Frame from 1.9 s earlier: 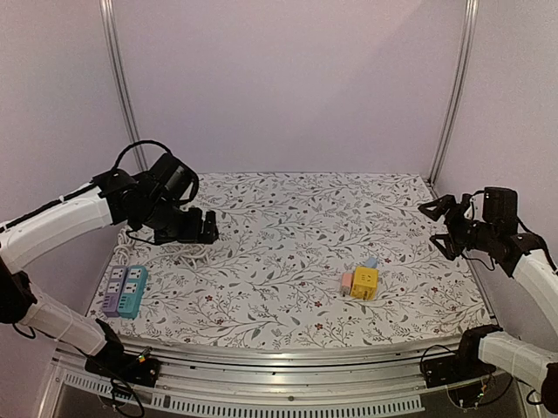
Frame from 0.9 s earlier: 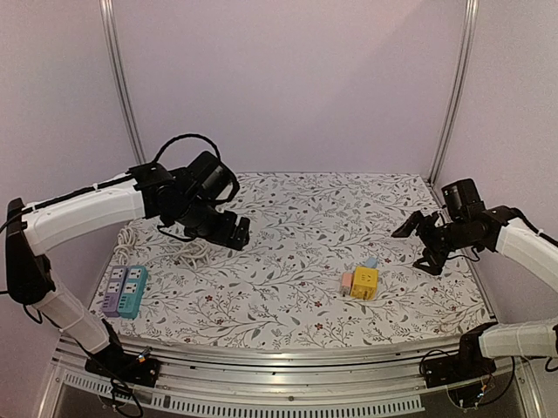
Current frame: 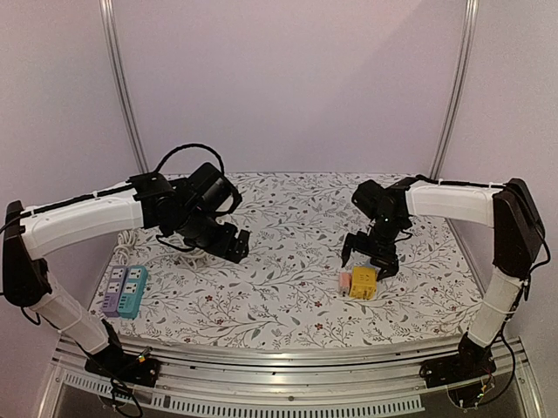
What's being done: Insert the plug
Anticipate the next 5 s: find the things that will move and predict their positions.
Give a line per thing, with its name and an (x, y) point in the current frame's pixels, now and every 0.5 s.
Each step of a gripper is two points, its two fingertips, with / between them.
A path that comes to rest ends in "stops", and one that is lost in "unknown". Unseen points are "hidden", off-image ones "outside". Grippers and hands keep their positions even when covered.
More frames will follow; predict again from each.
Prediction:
yellow cube plug: (364, 283) (364, 283) (364, 283) (363, 283) (363, 283) (365, 260) (341, 223) (324, 218) (320, 220) (298, 231) (289, 238)
robot's left gripper: (214, 243)/(248, 254) (214, 243)/(248, 254) (217, 244)/(250, 255) (218, 244)/(251, 256) (218, 244)/(251, 256) (224, 233)/(257, 245) (242, 213)/(266, 229) (254, 212)/(261, 224) (264, 195)/(265, 223) (272, 200)/(266, 242) (272, 209)/(268, 250)
robot's right gripper: (343, 266)/(377, 279) (343, 271)/(377, 282) (351, 276)/(377, 283) (352, 279)/(375, 284) (352, 284)/(374, 288) (355, 261)/(378, 265) (340, 220)/(362, 225) (322, 223)/(333, 224) (329, 237)/(332, 224) (307, 256)/(308, 232) (301, 256)/(300, 231)

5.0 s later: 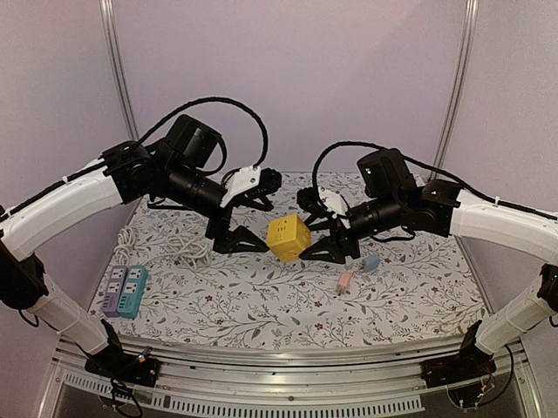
yellow cube plug: (289, 238) (289, 240) (289, 241) (289, 243) (288, 244) (274, 236) (251, 224) (214, 206) (171, 200) (140, 201) (139, 208)
robot's left gripper: (272, 210)/(268, 251) (283, 212)/(280, 251) (289, 219)/(287, 255) (292, 223)/(288, 256) (291, 226)/(288, 255) (283, 224)/(281, 250) (242, 205)/(243, 217) (212, 194)/(223, 200) (134, 183)/(156, 186) (121, 195)/(143, 195) (118, 204)/(140, 204)
robot's right gripper: (300, 256)/(300, 231) (301, 258)/(300, 233) (301, 259)/(300, 234) (300, 261)/(299, 236) (299, 262)/(298, 237) (294, 266)/(299, 227) (315, 262)/(325, 224) (302, 253)/(318, 222) (228, 242)/(248, 213) (191, 255)/(210, 232) (190, 267)/(206, 245)

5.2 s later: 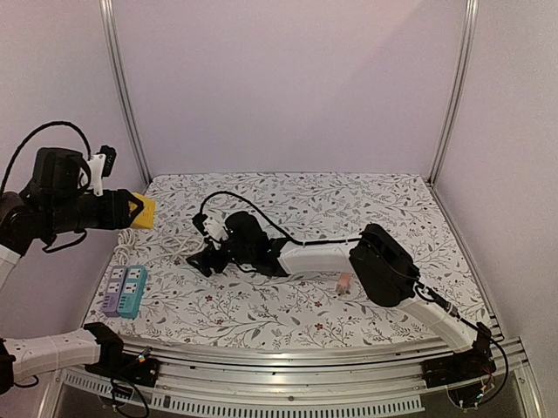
yellow cube plug: (139, 211) (146, 213) (146, 213) (145, 212) (150, 215) (165, 215) (187, 226) (221, 237) (220, 247) (232, 252) (230, 254)
teal power strip: (133, 292) (133, 292) (132, 292) (140, 292) (175, 286) (227, 273) (234, 273) stops
white coiled cord of teal strip: (185, 250) (183, 249) (180, 251) (194, 254) (248, 256) (318, 254) (329, 260) (317, 262) stops
robot's left gripper: (121, 205)/(143, 205) (129, 206)/(150, 207) (128, 206)/(149, 207) (127, 205)/(148, 206) (132, 207)/(153, 211) (147, 206)/(168, 210) (175, 216)/(192, 222) (214, 226)/(224, 232) (218, 231)/(224, 249) (233, 236)/(239, 252) (229, 240)/(236, 256)
robot's right gripper: (189, 260)/(206, 241) (190, 257)/(211, 242) (194, 246)/(200, 243) (212, 252)/(215, 250) (265, 253)/(269, 251) (318, 253)/(323, 252) (314, 251)/(345, 238) (317, 238)/(350, 225) (297, 239)/(327, 226) (308, 244)/(338, 234) (309, 248)/(339, 237)

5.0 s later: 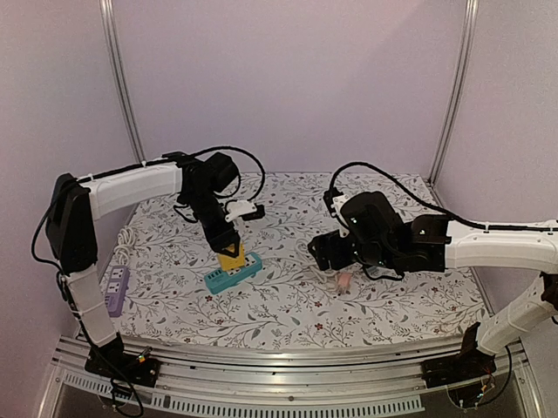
yellow cube plug: (230, 255) (227, 240) (186, 233) (180, 236) (173, 236) (172, 240) (179, 245) (213, 248) (254, 264) (263, 267) (249, 268)
teal power strip: (234, 273) (234, 273) (234, 273) (234, 273) (234, 273) (237, 276) (258, 294) (288, 304) (294, 306) stops
robot's left gripper: (229, 240)/(236, 256) (221, 224)/(233, 238) (175, 222)/(194, 230) (165, 229)/(185, 231) (158, 230)/(178, 231) (157, 232)/(177, 233) (160, 237)/(180, 238) (200, 240)/(217, 247) (258, 247)/(256, 269) (270, 256)/(261, 279) (255, 252)/(247, 276)
robot's right gripper: (309, 247)/(339, 237) (301, 246)/(331, 234) (226, 244)/(256, 236) (223, 262)/(252, 261) (208, 247)/(224, 247) (200, 265)/(212, 264) (233, 308)/(245, 301) (265, 307)/(280, 298) (293, 298)/(315, 292) (293, 313)/(325, 306) (285, 320)/(312, 313)

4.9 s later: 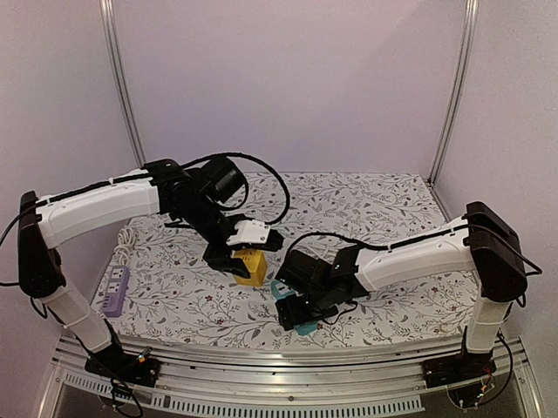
yellow cube plug: (249, 267) (248, 269) (228, 264) (228, 281) (236, 288) (241, 292) (243, 291) (241, 293) (237, 296) stops
teal power strip: (294, 307) (306, 306) (269, 297) (260, 305) (265, 311) (266, 313) (267, 313) (262, 317) stops
white coiled cord of teal strip: (321, 258) (326, 254) hidden (263, 257) stops
robot's left gripper: (256, 252)/(248, 276) (254, 254)/(245, 278) (230, 248)/(223, 273) (235, 266)/(227, 289) (245, 273)/(236, 295) (247, 279)/(239, 301) (251, 278)/(242, 300) (248, 280)/(237, 301) (246, 284)/(234, 305) (249, 287)/(235, 308) (251, 289)/(235, 310)
robot's right gripper: (281, 321)/(312, 312) (305, 319)/(321, 310) (271, 312)/(281, 296) (272, 318)/(280, 300) (274, 324)/(285, 299) (280, 320)/(295, 295) (287, 317)/(306, 295) (290, 314)/(309, 291) (290, 313)/(310, 291) (293, 314)/(314, 293) (302, 314)/(324, 293)

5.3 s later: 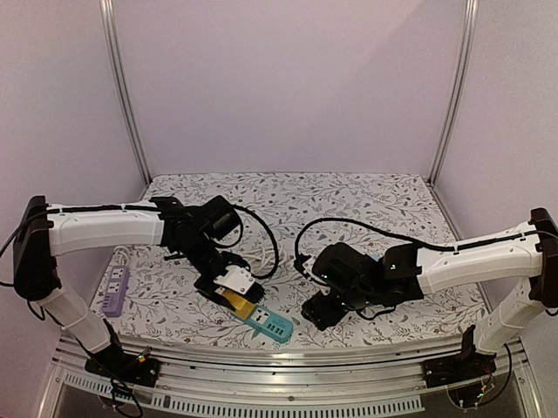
yellow cube plug: (239, 300) (252, 294) (260, 285) (267, 276) (267, 261) (260, 256) (257, 256) stops
teal power strip: (262, 320) (272, 314) (279, 307) (285, 296) (285, 276) (278, 268) stops
white coiled cord of teal strip: (263, 257) (266, 254) (266, 250) (270, 245) (272, 239) stops
robot's left gripper: (249, 290)/(233, 310) (258, 288)/(242, 307) (273, 276)/(262, 294) (271, 265)/(268, 284) (273, 244)/(275, 263) (263, 241)/(263, 259) (260, 243)/(259, 261) (258, 244)/(258, 261) (258, 246)/(258, 265) (252, 247)/(255, 276) (239, 214)/(246, 244)
robot's right gripper: (303, 315)/(325, 294) (302, 317)/(325, 298) (316, 315)/(340, 297) (322, 313)/(347, 296) (317, 313)/(343, 296) (310, 317)/(336, 299) (307, 317)/(332, 298) (306, 320)/(332, 301) (306, 320)/(332, 301) (304, 321)/(329, 299) (300, 315)/(325, 291)

